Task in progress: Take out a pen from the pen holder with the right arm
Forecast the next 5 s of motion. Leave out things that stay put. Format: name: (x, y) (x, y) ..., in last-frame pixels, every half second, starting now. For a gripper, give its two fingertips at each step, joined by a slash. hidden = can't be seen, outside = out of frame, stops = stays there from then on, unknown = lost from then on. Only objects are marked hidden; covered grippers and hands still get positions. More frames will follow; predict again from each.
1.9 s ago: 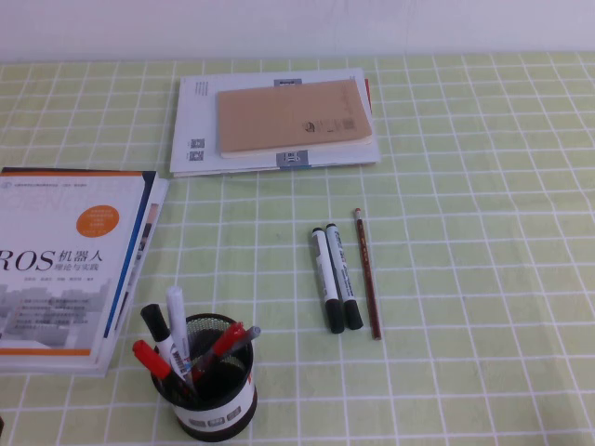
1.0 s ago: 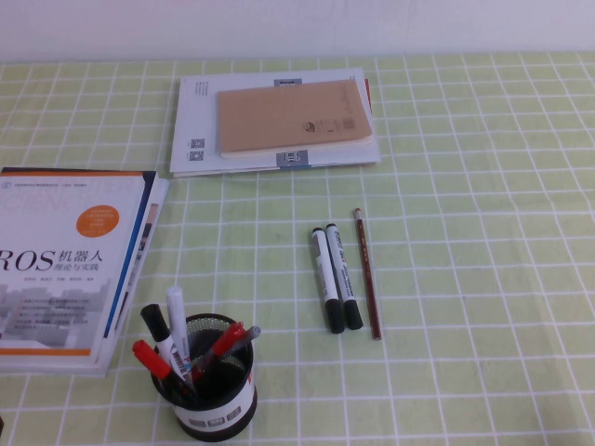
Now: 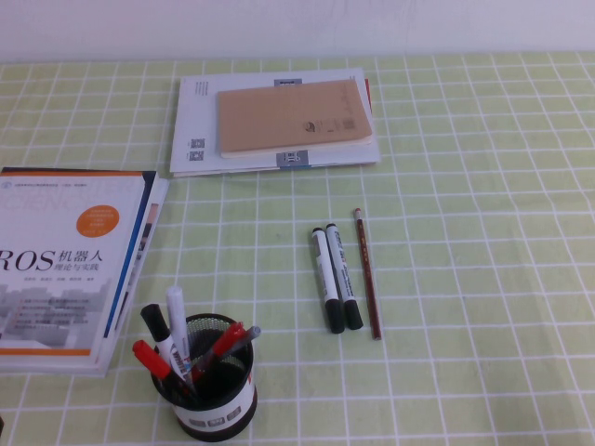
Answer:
black robot gripper: outside outside outside (481, 310)/(481, 295) (297, 347)/(305, 335) (309, 338)/(329, 320) (311, 342)/(342, 317) (278, 367)/(312, 338) (249, 350)/(283, 323) (232, 341)/(263, 317) (233, 344)/(257, 324)

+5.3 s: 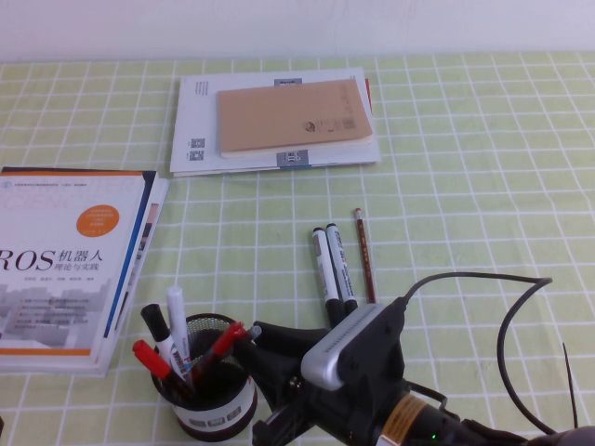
gray pen: (221, 358) (219, 359) (220, 358) (226, 356) (257, 325) (289, 294) (326, 285) (335, 289) (321, 285) stops
white marker with black cap: (327, 280) (327, 280) (327, 280) (327, 280) (327, 280) (327, 280) (327, 280) (327, 280) (334, 280) (340, 279) (340, 279)
black robot gripper: (234, 346)/(254, 328) (236, 340)/(252, 327) (237, 339)/(253, 326) (242, 335)/(256, 324) (271, 296)/(278, 283) (300, 256)/(300, 242) (327, 237)/(329, 226) (322, 236)/(331, 231) (300, 235)/(311, 231) (298, 239)/(311, 234) (299, 233)/(316, 227)

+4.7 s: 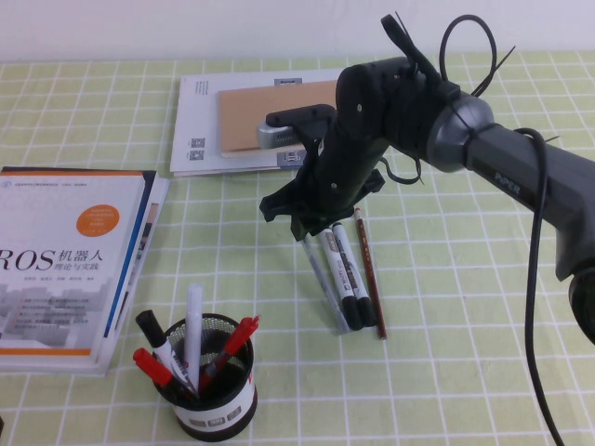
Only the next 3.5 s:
black robot gripper: (297, 238)/(311, 232) (299, 230)/(320, 224) (376, 242)/(367, 226) outside outside outside outside outside

